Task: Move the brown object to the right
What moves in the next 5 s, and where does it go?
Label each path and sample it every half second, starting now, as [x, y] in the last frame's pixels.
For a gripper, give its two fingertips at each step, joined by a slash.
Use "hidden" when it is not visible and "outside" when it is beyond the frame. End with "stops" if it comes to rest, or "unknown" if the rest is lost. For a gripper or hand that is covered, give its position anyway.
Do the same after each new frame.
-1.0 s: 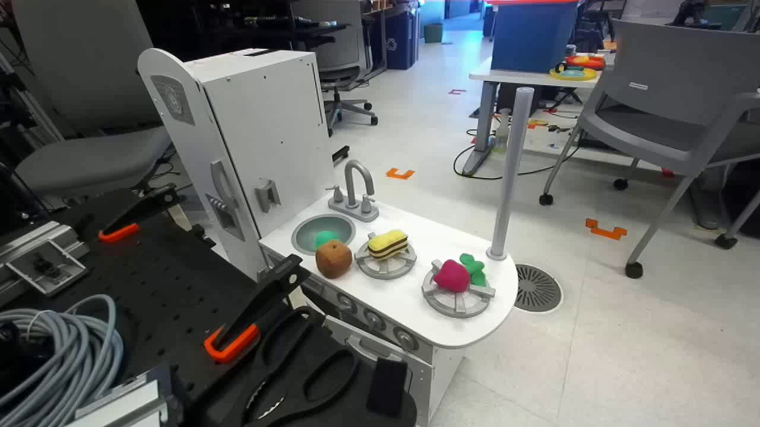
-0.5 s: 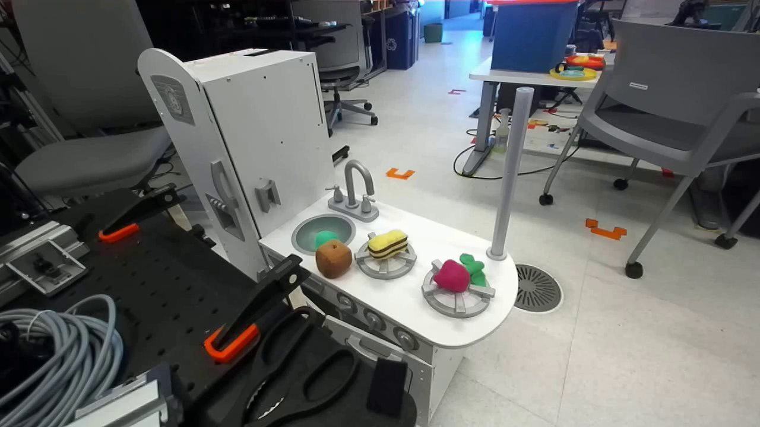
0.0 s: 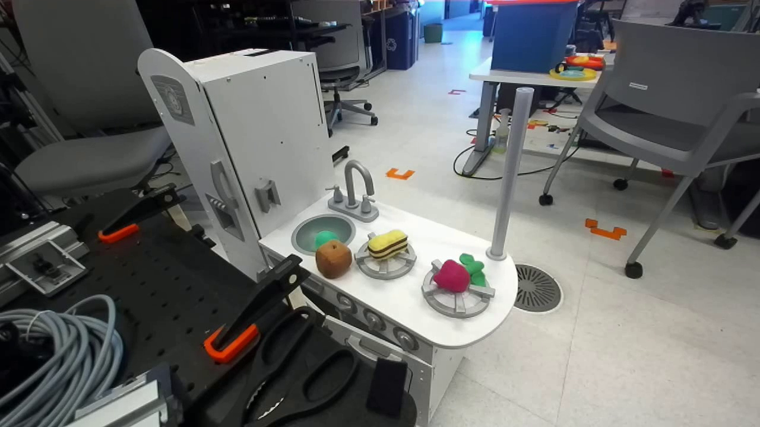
brown plush ball: [334, 259] [334, 259] [334, 259] [334, 259] [334, 259] [335, 258] [351, 256] [366, 255] [375, 266] [384, 277] [390, 287]
gripper: outside [271, 53]/[247, 50] [328, 171]/[304, 160] [331, 233]/[312, 217] [344, 259]/[327, 244] [349, 267]/[340, 259] [335, 263]/[331, 258] [380, 275]/[378, 268] [412, 307]/[411, 299] [400, 302]/[401, 295] [395, 309]/[399, 291]

